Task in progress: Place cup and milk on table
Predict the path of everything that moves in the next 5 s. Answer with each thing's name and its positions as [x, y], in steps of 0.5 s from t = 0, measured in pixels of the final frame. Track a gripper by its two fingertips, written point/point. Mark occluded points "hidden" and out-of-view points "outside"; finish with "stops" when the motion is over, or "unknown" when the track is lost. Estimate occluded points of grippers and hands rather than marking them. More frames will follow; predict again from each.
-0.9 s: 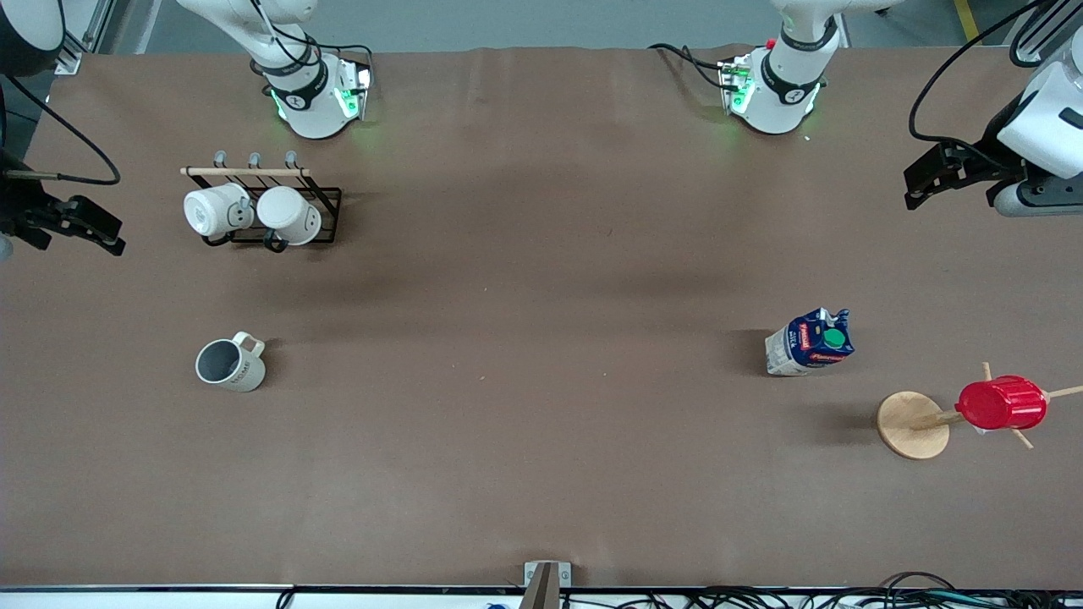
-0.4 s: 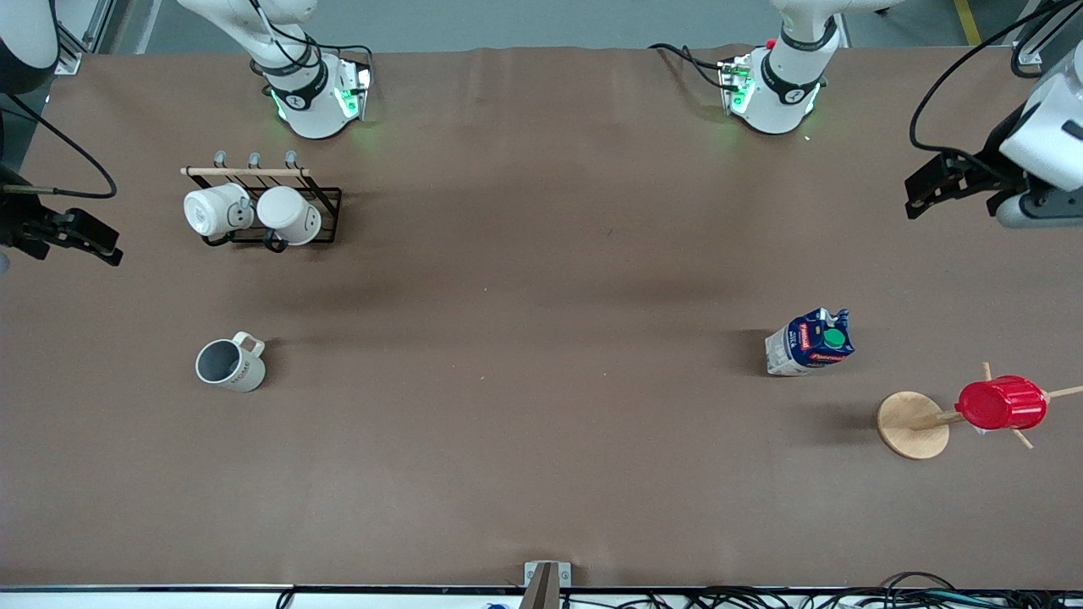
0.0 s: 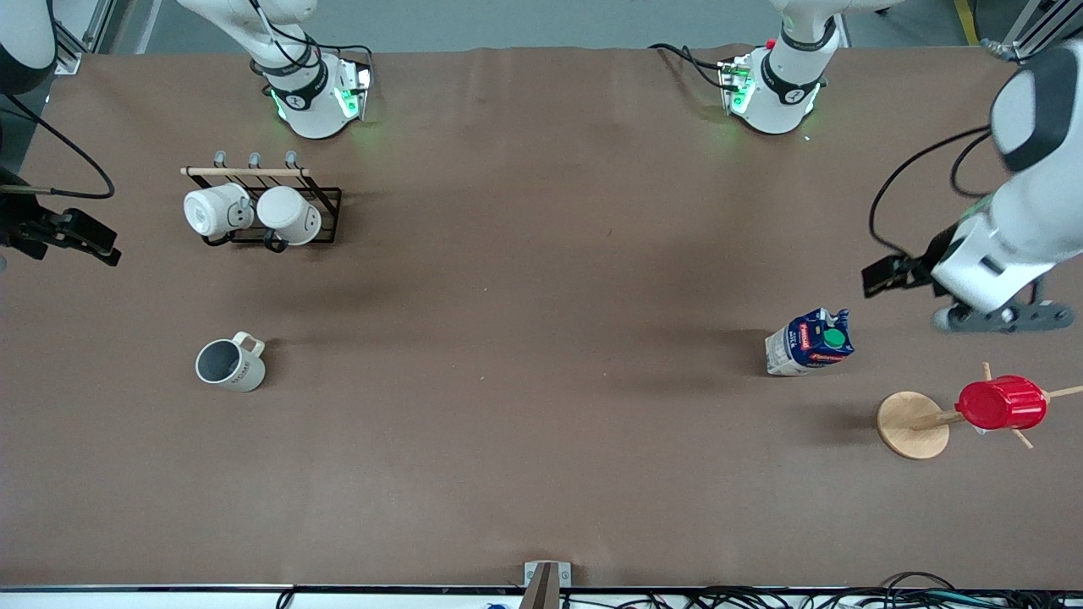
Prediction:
white mug with grey inside: [230, 362] [230, 362] [230, 362] [230, 362] [230, 362] [231, 362] [251, 362] [352, 359] [483, 346] [518, 345] [516, 350]
blue and white milk carton: [807, 343] [807, 343] [807, 343] [807, 343] [807, 343] [807, 343] [807, 343] [806, 343] [775, 338] [706, 326] [624, 320]
robot's left gripper: [866, 295]/[929, 293] [828, 322]/[883, 321] [815, 324]/[866, 322] [806, 327]/[857, 325] [802, 333]/[852, 332] [806, 336]/[845, 334] [814, 338]/[836, 337] [811, 338]/[833, 336] [781, 331]/[802, 328] [709, 317]/[731, 314] [623, 310]/[643, 305]
robot's right gripper: [47, 254]/[114, 260] [49, 259]/[113, 266] [73, 305]/[131, 310] [125, 350]/[173, 355] [181, 361]/[220, 365] [202, 365]/[226, 365] [227, 366]/[229, 366] [316, 363]/[318, 363] [468, 346]/[470, 346] [494, 339]/[500, 340] [463, 347]/[493, 354]

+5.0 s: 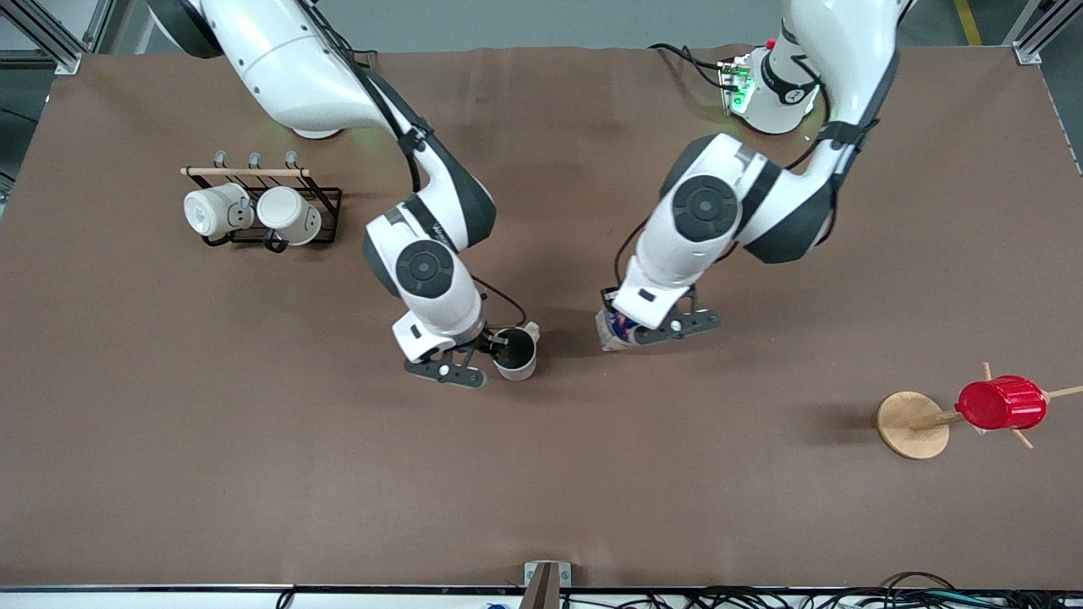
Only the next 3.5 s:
blue and white milk carton: [624, 320] [596, 323] [575, 328] stops
robot's left gripper: [625, 310]/[646, 305] [576, 310]/[596, 306] [573, 317]/[594, 313] [568, 322]/[589, 318] [548, 325]/[592, 316] [639, 340]/[696, 327] [812, 281]/[884, 267] [895, 205]/[970, 202]
robot's right gripper: [465, 347]/[494, 353] [336, 344]/[388, 359] [176, 339]/[233, 352] [91, 295]/[153, 304] [96, 270]/[157, 276] [91, 272]/[155, 273] stops

